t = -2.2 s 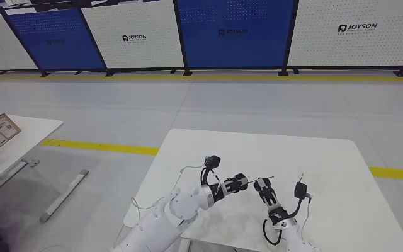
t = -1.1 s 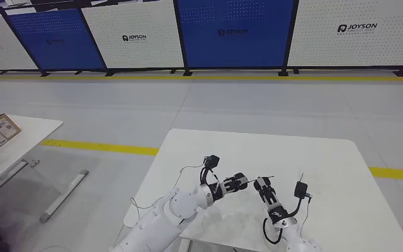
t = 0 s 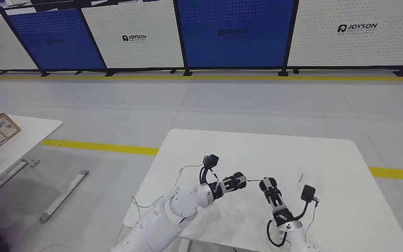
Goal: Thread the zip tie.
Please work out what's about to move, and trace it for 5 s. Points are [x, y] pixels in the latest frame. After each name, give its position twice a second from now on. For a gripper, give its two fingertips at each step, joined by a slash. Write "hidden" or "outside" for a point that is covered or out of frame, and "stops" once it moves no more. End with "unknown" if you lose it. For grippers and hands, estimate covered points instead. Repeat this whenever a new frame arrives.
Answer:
black zip tie: [251, 180] [251, 180] [252, 181] [252, 182] [252, 183] [251, 182] [251, 180] [251, 180] [250, 178] [249, 174] [249, 170]
robot's left gripper: [246, 177]/[247, 177] [247, 177]/[247, 177] [247, 177]/[248, 177] [251, 180]/[251, 180] [247, 178]/[247, 178] [250, 180]/[250, 180] [247, 179]/[251, 178] [246, 177]/[248, 176] [247, 176]/[247, 176] [243, 169]/[243, 169] [243, 167]/[244, 167]
robot's right gripper: [264, 177]/[264, 178] [263, 177]/[263, 177] [262, 177]/[262, 178] [261, 178]/[261, 178] [261, 178]/[261, 178] [261, 178]/[261, 178] [263, 178]/[263, 178] [263, 177]/[263, 178] [263, 177]/[263, 178] [261, 174]/[265, 183] [264, 176]/[270, 190]

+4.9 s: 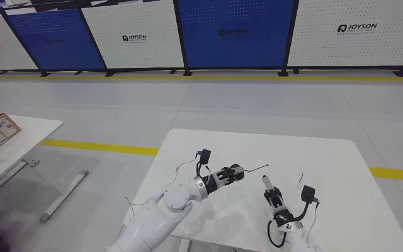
robot's left gripper: [243, 167]/[244, 167] [243, 166]/[244, 166] [244, 167]/[244, 166] [245, 167]/[245, 167] [246, 168]/[246, 167] [247, 168]/[247, 168] [249, 172]/[249, 172] stops
robot's right gripper: [264, 176]/[269, 190] [260, 179]/[279, 186] [258, 179]/[281, 184] [262, 181]/[289, 182] [255, 185]/[285, 182] [249, 182]/[272, 178] [247, 180]/[261, 176] [247, 180]/[259, 176] [248, 179]/[261, 175] [249, 178]/[258, 175] [253, 177]/[253, 176]

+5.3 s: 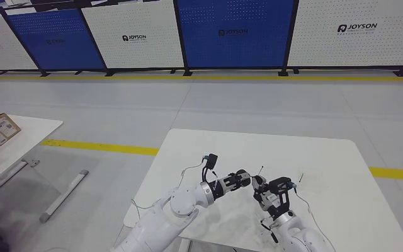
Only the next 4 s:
black zip tie: [251, 175] [251, 174] [250, 173] [249, 172] [248, 172] [242, 170] [233, 167] [226, 165] [226, 167]
robot's left gripper: [250, 173]/[250, 173] [250, 172]/[251, 172] [249, 170]/[249, 170] [249, 169]/[249, 168] [248, 168]/[248, 168] [248, 169]/[248, 169] [237, 161]/[237, 161] [224, 162]/[224, 161] [224, 164]/[224, 164]
robot's right gripper: [252, 177]/[252, 177] [251, 177]/[251, 177] [251, 178]/[252, 178] [251, 178]/[251, 178] [250, 178]/[250, 178] [249, 178]/[249, 178] [253, 179]/[272, 174] [301, 183]/[324, 183] [340, 191]/[354, 200]

